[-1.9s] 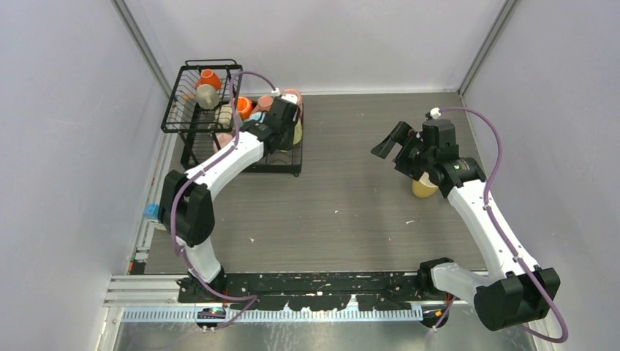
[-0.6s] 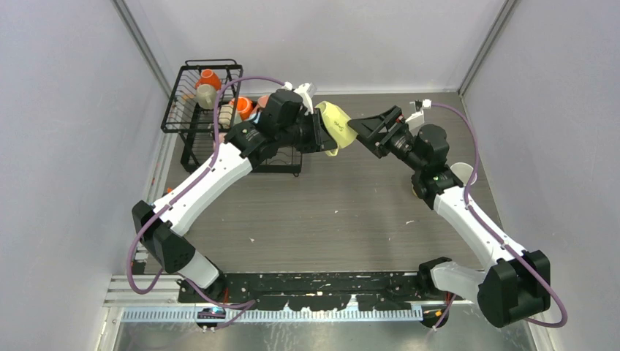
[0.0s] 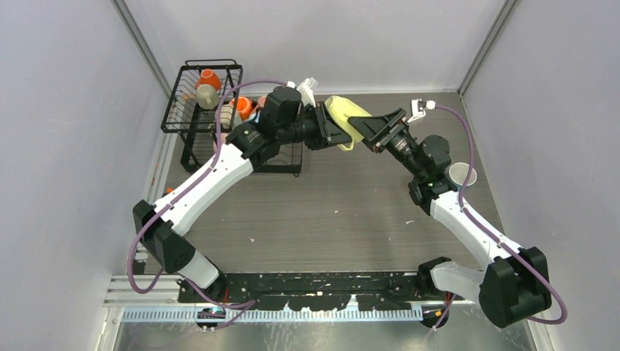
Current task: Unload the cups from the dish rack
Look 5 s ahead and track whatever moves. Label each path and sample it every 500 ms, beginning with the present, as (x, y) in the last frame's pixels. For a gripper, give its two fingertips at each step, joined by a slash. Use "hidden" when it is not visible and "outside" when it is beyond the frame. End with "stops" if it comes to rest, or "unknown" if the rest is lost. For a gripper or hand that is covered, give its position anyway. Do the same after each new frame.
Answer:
pale yellow mug: (346, 120) (353, 116) (358, 125) (372, 147) (394, 177) (397, 188) (395, 183) stops
robot's left gripper: (348, 139)/(350, 138) (353, 138)/(355, 136) (344, 147)/(360, 137) (322, 155)/(343, 150) (309, 166)/(331, 165) (305, 169)/(327, 170) (304, 171)/(326, 173) stops
robot's right gripper: (350, 119)/(351, 126) (355, 116)/(355, 116) (355, 121)/(355, 122) (367, 132)/(369, 134) (387, 177)/(390, 178) (385, 181)/(388, 183) (378, 173)/(381, 174) (383, 175)/(386, 176) (384, 178)/(387, 179) (382, 179)/(389, 180) (378, 171)/(401, 177)

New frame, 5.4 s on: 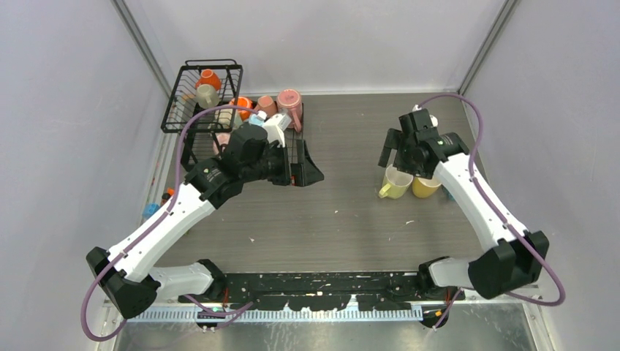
robot's left gripper: (299, 174)/(323, 176) (278, 152)/(308, 151) (280, 128)/(307, 124) (282, 123)/(304, 119) (289, 122)/(302, 119) (294, 120)/(298, 120) (291, 127)/(294, 127) (289, 127)/(294, 127) (287, 132)/(294, 132) stops

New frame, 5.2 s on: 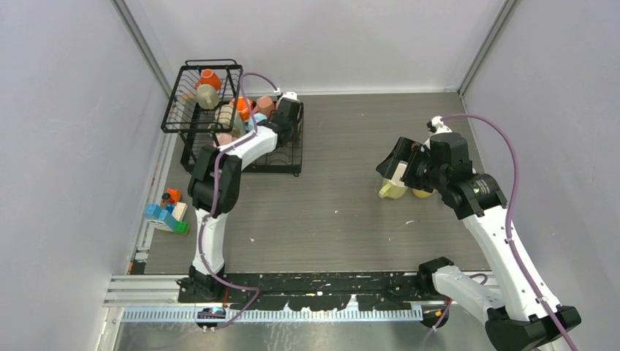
pink patterned mug: (291, 117) (291, 114) (291, 108) (294, 98) (310, 90) (324, 81) (332, 79) (337, 79) (346, 75) (346, 79) (350, 93)
robot's left gripper: (287, 133)/(291, 133) (286, 127)/(289, 127) (285, 121)/(288, 121) (287, 113)/(291, 113) (305, 109)/(309, 109) (318, 99)/(323, 99) (329, 99)/(333, 98) (337, 99)/(341, 98) (345, 97)/(348, 94) (345, 102)/(352, 96) (336, 118)/(349, 105)
robot's right gripper: (378, 168)/(404, 177) (374, 160)/(398, 170) (368, 153)/(391, 164) (351, 128)/(369, 143) (342, 103)/(355, 120) (342, 90)/(347, 106) (345, 78)/(343, 91) (348, 76)/(343, 83) (353, 76)/(352, 76) (351, 78)/(350, 79) (350, 83)/(350, 85)

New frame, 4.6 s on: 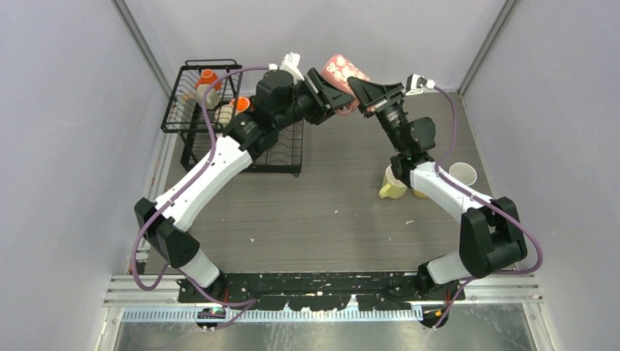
pink patterned mug: (346, 80) (352, 97) (358, 114) (358, 146) (359, 170) (361, 175) (361, 180) stops
robot's left gripper: (344, 106)/(353, 97) (332, 120)/(347, 106) (312, 136)/(333, 126) (291, 160)/(315, 158) (279, 171)/(304, 170) (279, 175)/(304, 175) (281, 177)/(306, 177) (280, 179)/(305, 179) (280, 179)/(305, 179) (276, 172)/(303, 171) (266, 140)/(296, 138)
robot's right gripper: (350, 79)/(349, 80) (352, 86)/(352, 87) (358, 105)/(360, 107) (355, 131)/(358, 132) (345, 167)/(348, 168) (347, 173)/(350, 173) (347, 180)/(350, 179) (346, 182)/(350, 182) (337, 177)/(364, 176) (343, 159)/(373, 161) (351, 154)/(381, 159)

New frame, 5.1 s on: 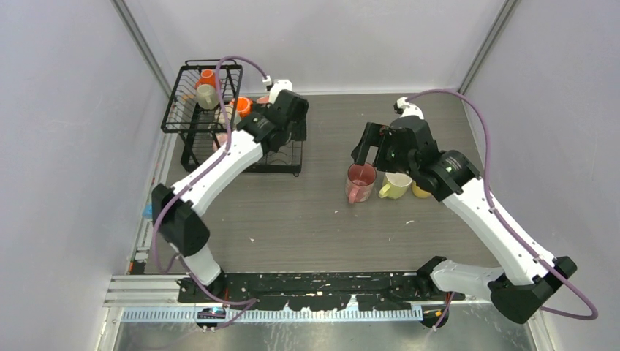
robot's left gripper: (264, 132)/(294, 130) (251, 127)/(278, 125) (251, 129)/(276, 126) (250, 127)/(276, 125) (256, 135)/(281, 133) (252, 129)/(277, 127) (251, 124)/(277, 123) (252, 125)/(274, 123) (255, 128)/(277, 125) (257, 129)/(280, 126) (260, 131)/(280, 128)
robot's right gripper: (354, 154)/(383, 159) (359, 156)/(387, 163) (359, 160)/(387, 167) (361, 162)/(389, 169) (361, 164)/(389, 170) (360, 166)/(388, 173) stops

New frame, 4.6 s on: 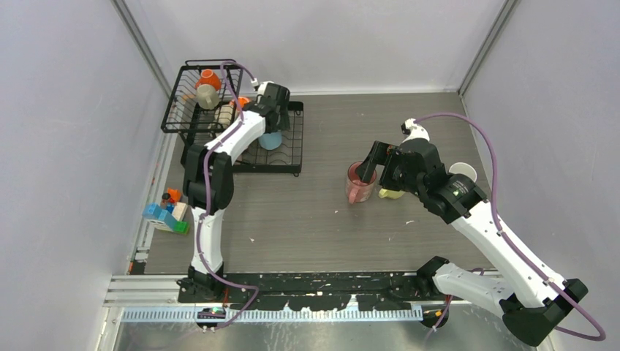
light blue cup: (270, 135) (271, 135) (277, 137) (282, 130) (297, 125) (310, 124) (318, 120) (323, 120) (326, 118) (333, 124) (348, 133)
robot's left gripper: (258, 131)/(281, 127) (260, 131)/(280, 128) (264, 135)/(285, 132) (269, 126)/(291, 121) (282, 123)/(303, 113) (297, 126)/(314, 111) (310, 125)/(322, 107) (317, 127)/(326, 106) (321, 125)/(329, 103) (321, 133)/(334, 110) (316, 119)/(332, 99)
robot's right gripper: (357, 170)/(384, 176) (357, 170)/(384, 176) (355, 169)/(381, 175) (343, 158)/(367, 166) (323, 144)/(343, 151) (324, 126)/(339, 134) (320, 120)/(330, 127) (323, 117)/(326, 120) (324, 116)/(325, 117) (330, 121)/(331, 121) (342, 128)/(343, 129)

